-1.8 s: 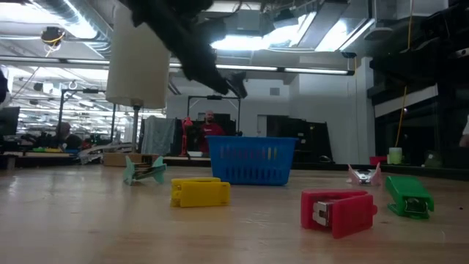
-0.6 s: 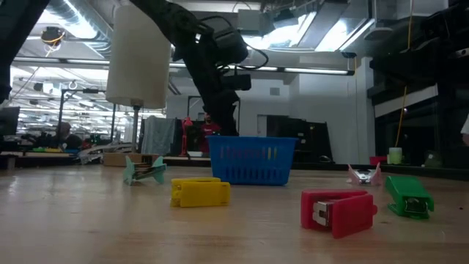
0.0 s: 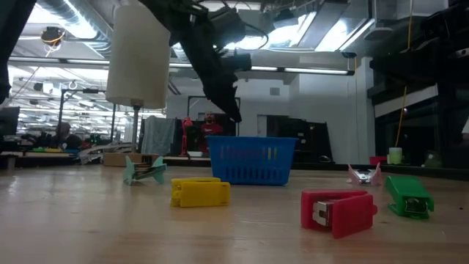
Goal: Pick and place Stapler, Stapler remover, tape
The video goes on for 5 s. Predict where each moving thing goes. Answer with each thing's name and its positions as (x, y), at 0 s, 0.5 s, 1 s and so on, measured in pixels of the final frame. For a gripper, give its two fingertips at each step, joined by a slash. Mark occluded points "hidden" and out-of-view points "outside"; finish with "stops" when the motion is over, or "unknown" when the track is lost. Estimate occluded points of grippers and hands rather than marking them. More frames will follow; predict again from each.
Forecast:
mint green staple remover: (144, 171) (144, 171) (144, 171) (144, 171) (144, 171) (144, 171) (144, 171) (142, 171) (143, 165) (164, 128) (181, 123)
robot's left gripper: (240, 120)/(240, 121) (238, 111)/(238, 111) (224, 107)/(224, 107) (198, 94)/(196, 90) (128, 117)/(117, 116) (127, 141)/(114, 144) (136, 155)/(126, 158) (129, 166)/(127, 166) (140, 156)/(140, 156) (162, 107)/(162, 107) (175, 110)/(175, 110)

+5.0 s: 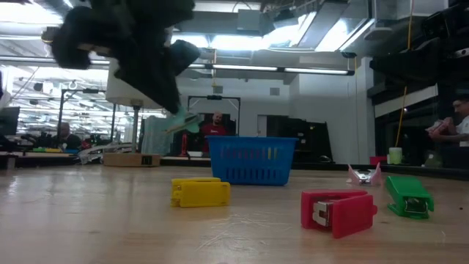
mint green staple remover: (182, 122) (211, 120) (232, 121) (242, 129) (251, 135) hidden hidden hidden hidden hidden hidden
robot's left gripper: (178, 110)/(178, 110) (216, 111)/(216, 111) (236, 119)/(236, 119) (251, 130)/(251, 131) (255, 130)/(255, 130) (254, 135)/(255, 136) (248, 125)/(249, 128) (227, 126)/(227, 129) (173, 127)/(171, 130) (142, 107)/(137, 109) (125, 86)/(116, 85)

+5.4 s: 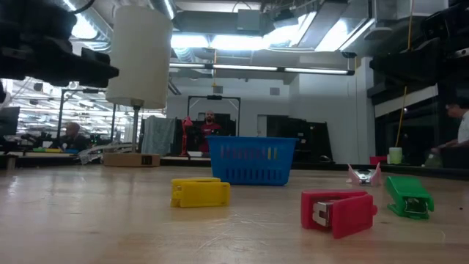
robot's left gripper: (116, 71)/(108, 69) (108, 50)/(99, 46) (110, 51)/(101, 48) (121, 56)/(117, 55) stops
robot's right gripper: (377, 59)/(371, 61) (377, 59)/(371, 61) (377, 59)/(371, 61) (377, 59)/(371, 61) (377, 60)/(371, 61) (376, 50)/(372, 58) (378, 54)/(373, 59) (380, 89)/(371, 91) (386, 124)/(366, 121) (394, 164)/(370, 157) (379, 176)/(370, 172)

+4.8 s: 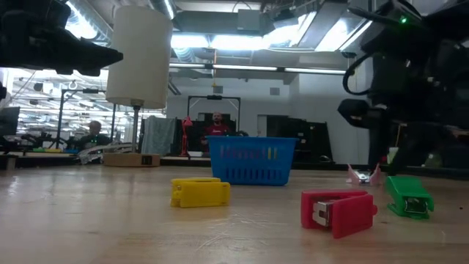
pink staple remover: (364, 175) (360, 168) (350, 154) (322, 105) (297, 78) hidden hidden hidden hidden hidden hidden
robot's right gripper: (389, 174)/(372, 169) (374, 173)/(373, 172) (356, 148)/(356, 148) (324, 97)/(324, 97) (307, 73)/(307, 73) (254, 83)/(254, 83) (246, 119)/(246, 119) (247, 118)/(246, 118) (245, 53)/(240, 57) outside outside

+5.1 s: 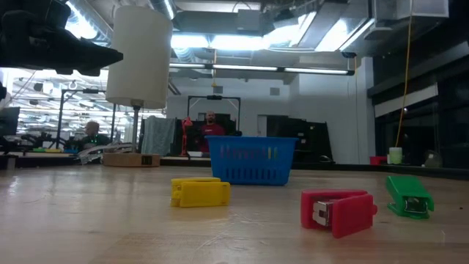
red stapler: (339, 213) (339, 213) (339, 213) (339, 213) (341, 213) (344, 213) (335, 181) (270, 43) (248, 23) (247, 60) (248, 98)
robot's right gripper: outside outside/(344, 31) (351, 145)/(294, 150) (365, 123)/(278, 128) (392, 228)/(288, 192) (349, 226)/(302, 207) (335, 202)/(313, 196) (253, 26)/(246, 35) (238, 14)/(234, 20) (237, 62)/(236, 64) (245, 97)/(246, 97)

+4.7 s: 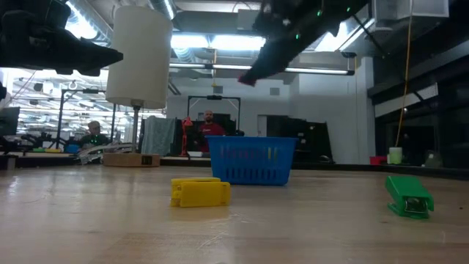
red stapler: (248, 78) (248, 111) (242, 136) hidden hidden hidden hidden hidden hidden hidden hidden
robot's right gripper: (243, 78)/(243, 79) (242, 110)/(243, 110) (239, 134)/(241, 135) (237, 131)/(241, 133) (239, 132)/(244, 134) (242, 115)/(246, 119) (254, 87)/(254, 93) (291, 72)/(280, 80) (358, 84)/(326, 91) (375, 76)/(335, 76) (425, 124)/(369, 116)

